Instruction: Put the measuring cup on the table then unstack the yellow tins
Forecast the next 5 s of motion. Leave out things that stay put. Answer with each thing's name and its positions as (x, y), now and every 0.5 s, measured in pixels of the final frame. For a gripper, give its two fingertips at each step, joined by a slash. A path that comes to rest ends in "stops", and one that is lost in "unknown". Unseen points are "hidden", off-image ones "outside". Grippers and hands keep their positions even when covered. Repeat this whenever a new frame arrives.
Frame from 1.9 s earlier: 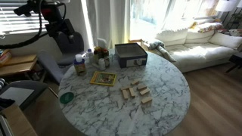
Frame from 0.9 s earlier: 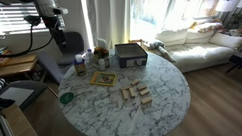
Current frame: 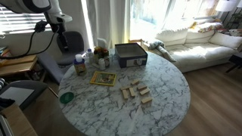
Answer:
translucent white measuring cup: (79, 58) (79, 58) (79, 58) (80, 55) (81, 51) (82, 49) (86, 54) (93, 67) (96, 79) (95, 85) (94, 87)
gripper: (68, 51)/(66, 47) (71, 55)/(72, 49) (77, 57)/(77, 52) (80, 59)/(80, 55) (82, 54)/(82, 52) (86, 49)/(84, 47) (86, 50)/(84, 48) (96, 68)/(93, 66) (99, 79)/(96, 76) (98, 87)/(94, 84) (97, 79)/(90, 73)

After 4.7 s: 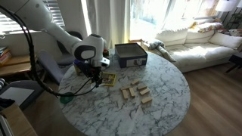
gripper: (97, 87)/(93, 83) (93, 73)/(87, 67) (76, 62)/(72, 56) (77, 63)/(73, 56) (75, 65)/(71, 58) (77, 64)/(72, 58) (80, 63)/(74, 59) (83, 62)/(79, 56) (81, 61)/(80, 56) (78, 60)/(79, 55) (80, 60)/(81, 56)

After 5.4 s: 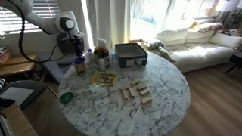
gripper: (81, 60)/(82, 57) (82, 61)/(83, 57) (82, 61)/(83, 58) (81, 62)/(82, 59) (80, 62)/(81, 59) (81, 63)/(82, 59) (81, 64)/(81, 60) (81, 64)/(81, 60) (80, 63)/(80, 59) stops

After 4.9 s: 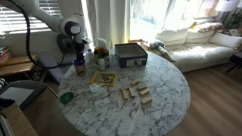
round blue lid: (79, 62) (81, 61) (81, 67) (81, 68) (81, 68) (80, 67) (79, 66) (77, 66) (77, 63) (78, 62) (79, 62)
gripper: (81, 64)/(79, 59) (80, 65)/(77, 60) (79, 65)/(75, 60) (79, 65)/(75, 60) (78, 65)/(74, 60) (78, 63)/(73, 58) (77, 63)/(72, 58) (75, 62)/(70, 57) (76, 62)/(71, 57) stops

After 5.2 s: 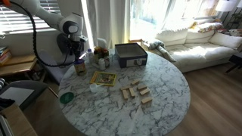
gripper: (76, 61)/(71, 56) (75, 60)/(70, 54) (76, 57)/(71, 52) (84, 59)/(79, 53) (86, 63)/(80, 57) (85, 66)/(79, 59) (82, 66)/(76, 59) (82, 65)/(76, 58) (80, 64)/(75, 57) (80, 64)/(75, 57) (80, 66)/(75, 59)

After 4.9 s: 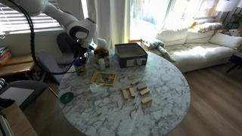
round blue lid: (79, 62) (79, 62) (79, 62) (79, 62) (79, 62) (79, 61) (79, 61) (79, 60) (79, 60) (79, 60) (81, 57)

